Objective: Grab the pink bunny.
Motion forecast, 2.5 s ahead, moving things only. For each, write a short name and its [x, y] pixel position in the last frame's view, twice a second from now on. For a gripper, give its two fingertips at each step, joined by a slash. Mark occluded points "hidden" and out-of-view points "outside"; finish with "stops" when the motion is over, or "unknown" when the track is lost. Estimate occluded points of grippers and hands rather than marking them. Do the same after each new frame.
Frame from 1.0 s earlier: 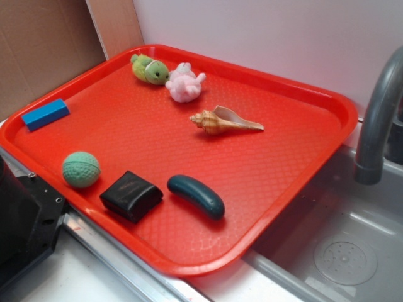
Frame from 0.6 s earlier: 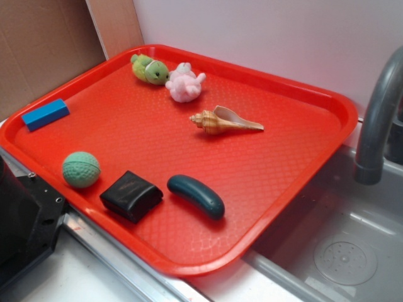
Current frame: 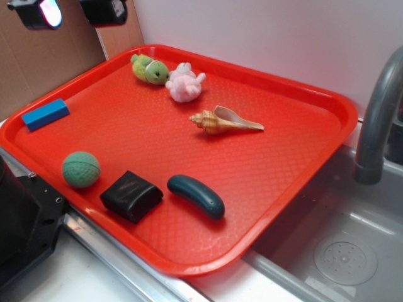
pink plush bunny: [184, 84] [184, 84] [184, 84] [185, 83] [190, 82] [166, 69]
robot's right gripper: [58, 27]/[110, 22] [82, 47]/[133, 46] [141, 69]/[188, 63] [162, 80]/[205, 74] [175, 92]/[211, 90] [138, 56]/[170, 59]

